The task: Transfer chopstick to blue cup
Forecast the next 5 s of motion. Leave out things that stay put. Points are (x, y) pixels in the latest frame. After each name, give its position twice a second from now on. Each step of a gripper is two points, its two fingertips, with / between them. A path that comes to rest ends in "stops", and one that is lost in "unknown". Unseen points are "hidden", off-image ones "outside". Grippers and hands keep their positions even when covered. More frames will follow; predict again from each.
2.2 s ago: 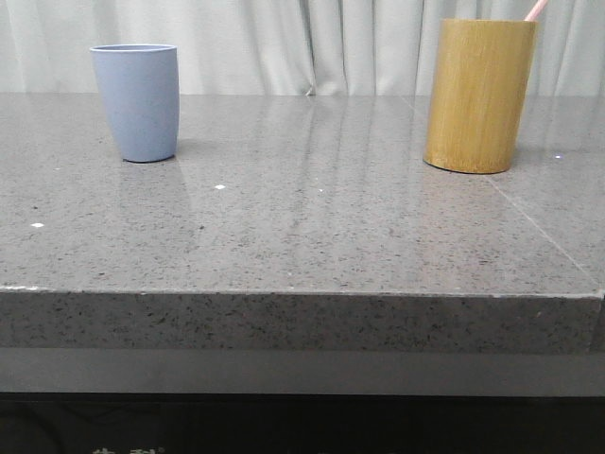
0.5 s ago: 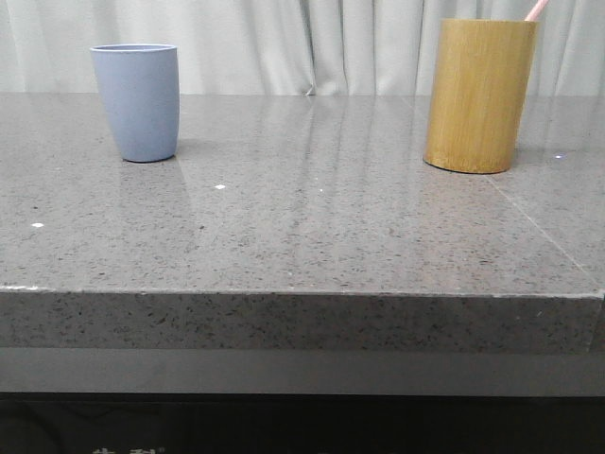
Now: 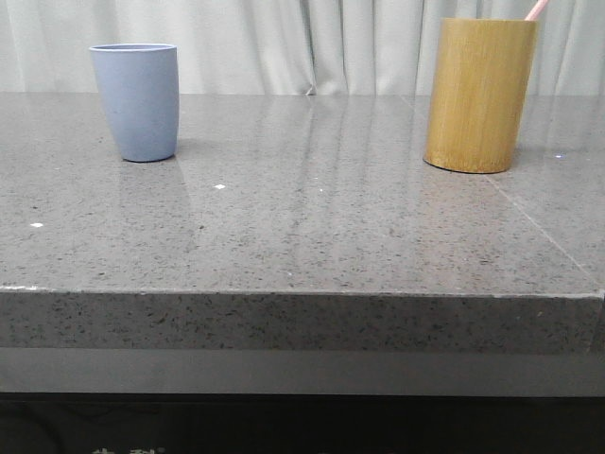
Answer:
blue cup: (138, 102) (138, 102) (138, 102) (138, 102) (138, 102) (138, 100) (174, 102) (237, 108) (300, 114) (316, 116) (317, 116)
black gripper: outside outside outside (67, 43)/(135, 46) (82, 63)/(127, 64) (94, 74)/(113, 74) (131, 73)/(143, 74) (194, 77)/(207, 78) (256, 80)/(271, 81) outside outside

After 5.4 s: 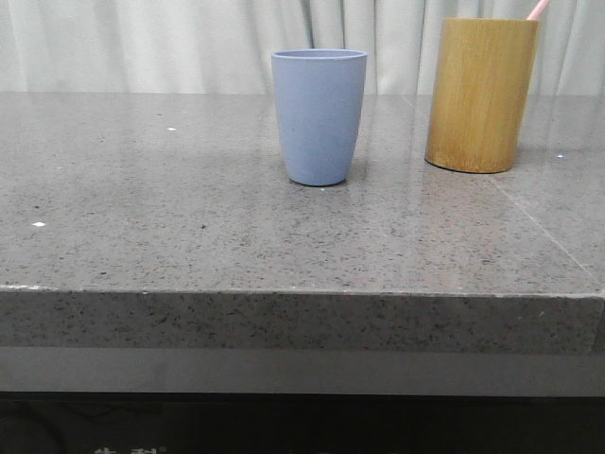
pink chopstick: (533, 14) (533, 14) (533, 14) (533, 14) (530, 12) (526, 9) (481, 2) hidden (320, 23) (335, 26) (350, 30)

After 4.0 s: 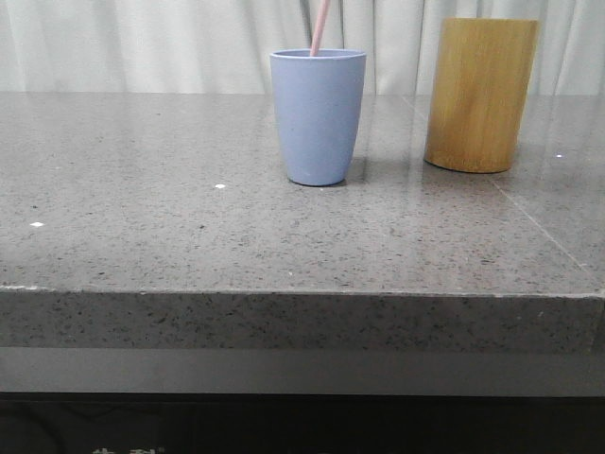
pink chopstick: (320, 23) (336, 26) (351, 30) stops

